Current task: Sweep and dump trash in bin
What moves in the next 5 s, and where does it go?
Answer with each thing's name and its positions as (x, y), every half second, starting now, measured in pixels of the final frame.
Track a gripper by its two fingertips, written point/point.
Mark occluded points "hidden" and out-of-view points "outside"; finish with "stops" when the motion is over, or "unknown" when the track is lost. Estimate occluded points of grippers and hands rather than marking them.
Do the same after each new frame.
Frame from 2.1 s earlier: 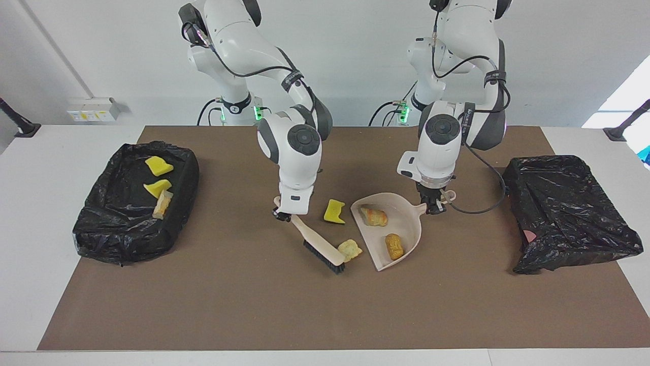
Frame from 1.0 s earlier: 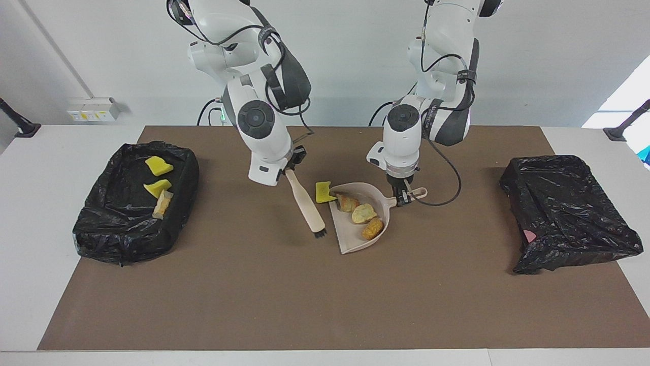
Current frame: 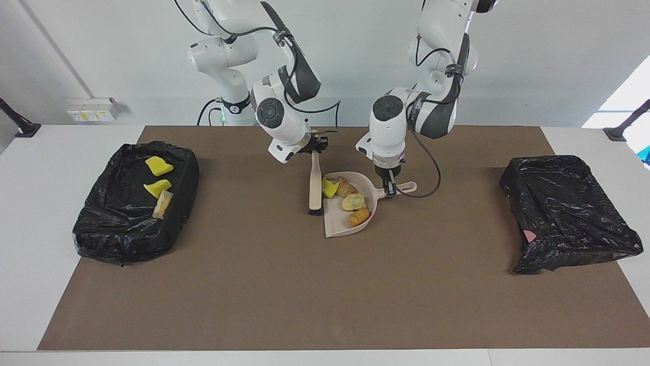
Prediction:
beige hand brush: (315, 180) (310, 183) (308, 167) (320, 154) stops
beige dustpan: (353, 202) (351, 200) (363, 209) (394, 216) (438, 208) (492, 202) (553, 192) (592, 189) (616, 186) (619, 166) (552, 180)
yellow sponge piece: (329, 187) (331, 189) (343, 197) (373, 203) (415, 193) (469, 188) (528, 182) (561, 184) (553, 192) (554, 194) hidden
small croissant: (344, 188) (349, 186) (362, 194) (392, 200) (434, 190) (486, 184) (543, 175) (580, 173) (575, 183) (569, 185) hidden
pale yellow bread piece: (353, 201) (356, 199) (370, 208) (402, 215) (446, 207) (500, 200) (560, 190) (598, 187) (573, 214) (566, 222) (566, 223)
golden brown nugget: (359, 217) (356, 217) (370, 227) (403, 237) (450, 230) (507, 222) (569, 211) (609, 207) (578, 237) stops
robot's left gripper: (387, 190)/(388, 198) (384, 188)/(386, 196) (397, 197)/(400, 204) (433, 203)/(437, 212) (482, 194)/(486, 203) (533, 188)/(539, 197) (597, 174)/(604, 182) (644, 161)/outside outside outside (583, 138)/(594, 145)
robot's right gripper: (313, 152)/(320, 151) (306, 153)/(313, 153) (302, 136)/(310, 136) (317, 127)/(325, 127) (319, 136)/(326, 135) (316, 137)/(328, 137) (299, 153)/(325, 153) (257, 168)/(286, 167) (191, 165)/(223, 167) (148, 121)/(183, 122) (148, 113)/(183, 115)

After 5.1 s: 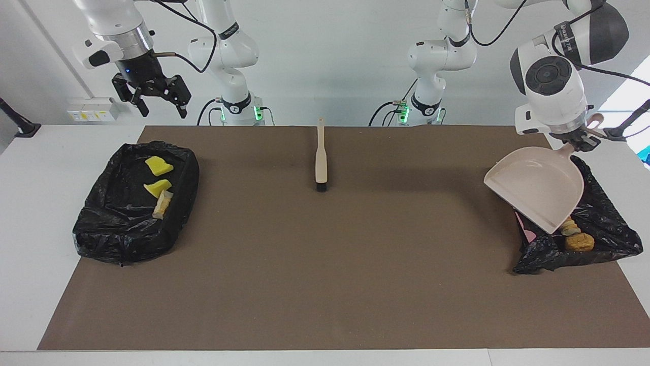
beige dustpan: (538, 183) (483, 198) (424, 193) (367, 206) (350, 228) (335, 247) stops
robot's left gripper: (567, 142)/(578, 148) (493, 155)/(504, 158) (423, 150)/(433, 152) (367, 168)/(377, 169) (346, 203)/(355, 204) (329, 209)/(346, 209) (363, 213)/(395, 211) (432, 206)/(466, 206) (476, 169)/(511, 170) (486, 136)/(521, 138) (488, 132)/(522, 134)

